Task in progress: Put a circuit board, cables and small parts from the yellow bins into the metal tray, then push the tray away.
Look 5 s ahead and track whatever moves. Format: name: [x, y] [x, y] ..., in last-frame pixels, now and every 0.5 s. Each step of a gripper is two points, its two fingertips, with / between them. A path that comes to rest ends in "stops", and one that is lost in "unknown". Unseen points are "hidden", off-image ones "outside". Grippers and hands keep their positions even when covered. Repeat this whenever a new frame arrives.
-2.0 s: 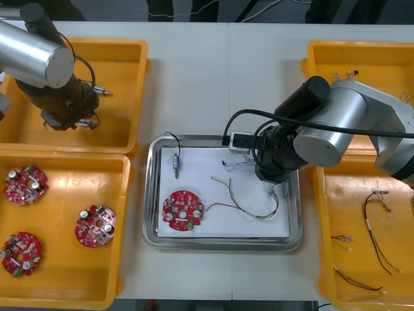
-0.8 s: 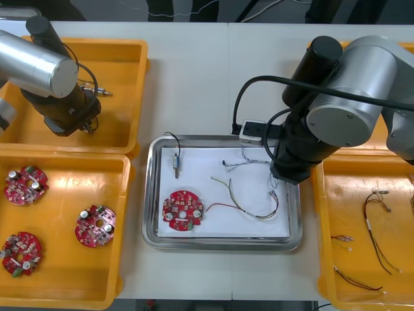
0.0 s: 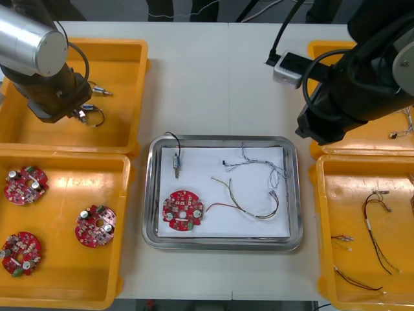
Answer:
small solenoid with black lead: [78, 113] [71, 102] [81, 98] [106, 111] [161, 122] hidden hidden hidden hidden hidden hidden
left gripper: [73, 116]/[80, 110] [67, 104]/[74, 99] [77, 100]/[85, 95] [102, 112]/[111, 108] [157, 123]/[166, 121] [175, 139]/[183, 137] [192, 154]/[200, 154] [195, 163]/[204, 162] [195, 168]/[204, 167] [191, 168]/[209, 167] [183, 159]/[201, 159]
right gripper: [298, 133]/[305, 118] [354, 122]/[365, 106] [398, 135]/[411, 124] outside outside outside outside outside outside outside outside

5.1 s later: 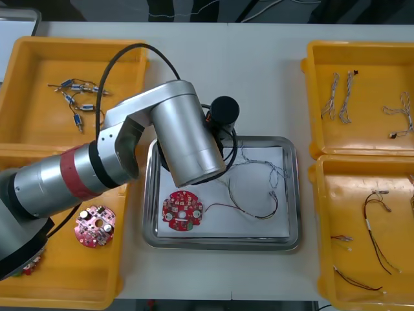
metal tray with white liner: [223, 193] [223, 193] [223, 193] [223, 193] [223, 193] [223, 193] [223, 193] [223, 193] [223, 192] [224, 189] [223, 179]
red round circuit board: [182, 211] [182, 211] [182, 211] [182, 211] [182, 211] [182, 211] [182, 211] [182, 211] [183, 209] [184, 206] [184, 196]
small solenoid with black lead: hidden [176, 159] [176, 159] [176, 159] [176, 159] [176, 159] [176, 159] [176, 159] [176, 158] [179, 155] [177, 147]
small solenoid with black lead: hidden [200, 165] [200, 165] [200, 165] [200, 165] [200, 165] [200, 165] [200, 165] [200, 163] [202, 161] [201, 152]
grey-white twisted cable: [257, 165] [257, 165] [257, 165] [257, 165] [257, 165] [257, 165] [257, 165] [257, 165] [258, 164] [259, 162] [258, 152]
multicoloured wire harness: [245, 204] [245, 204] [245, 204] [245, 204] [245, 204] [245, 204] [245, 204] [245, 204] [245, 203] [246, 200] [245, 190]
left gripper: [181, 157]/[199, 157] [138, 155]/[156, 152] [97, 147]/[116, 145] [57, 138]/[76, 137] [40, 139]/[59, 137] [29, 141]/[46, 139] [18, 143]/[34, 141] [20, 147]/[35, 146] [21, 151]/[36, 149] stops
right gripper: outside [400, 188]/[410, 175] [350, 200]/[358, 185] [299, 211]/[306, 196] [276, 224]/[281, 208] [260, 238]/[263, 221] [243, 251]/[244, 235] [231, 256]/[232, 241] [222, 251]/[223, 241] [221, 247]/[221, 243] [226, 236]/[226, 232]

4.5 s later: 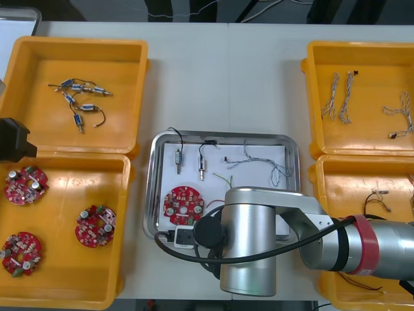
metal tray with white liner: [224, 189] [223, 179] [223, 168] [224, 154] [230, 141] [231, 128] [227, 116] [226, 107] [228, 95] [230, 88] [231, 81]
red round circuit board: [184, 206] [184, 196] [184, 186] [186, 173] [192, 158] [194, 144] [190, 132] [189, 125] [191, 116] [193, 107] [195, 100]
small solenoid with black lead: [179, 155] [177, 147] [176, 138] [177, 126] [185, 113] [189, 100] [186, 89] [181, 84] [181, 76] [184, 68] [187, 61]
small solenoid with black lead: [202, 161] [201, 152] [200, 142] [201, 130] [208, 117] [211, 105] [207, 94] [203, 88] [203, 79] [206, 71] [208, 64]
grey-white twisted cable: [259, 162] [258, 152] [256, 142] [256, 128] [262, 117] [265, 108] hidden [256, 87] hidden hidden hidden
multicoloured wire harness: [246, 200] [245, 190] [244, 180] [246, 165] [251, 152] [252, 139] [247, 128] [247, 118] [248, 105] [249, 98] [250, 91]
right gripper: [221, 247]/[221, 243] [226, 236]/[226, 232] [229, 223]/[229, 220] [230, 207]/[230, 203] [231, 193]/[231, 189] [235, 179]/[235, 175] [230, 166]/[230, 162] [234, 154]/[234, 150] [237, 140]/[237, 136] [238, 132]/[238, 128] [238, 125]/[238, 121]

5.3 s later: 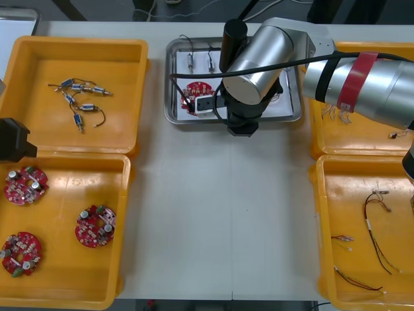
right gripper: [241, 124]/[241, 120] [239, 125]/[239, 116] [239, 125]/[239, 111] [246, 124]/[246, 109] [269, 126]/[272, 111] [309, 131]/[316, 116] [368, 141]/[377, 127] [408, 152]/[413, 143] outside outside outside

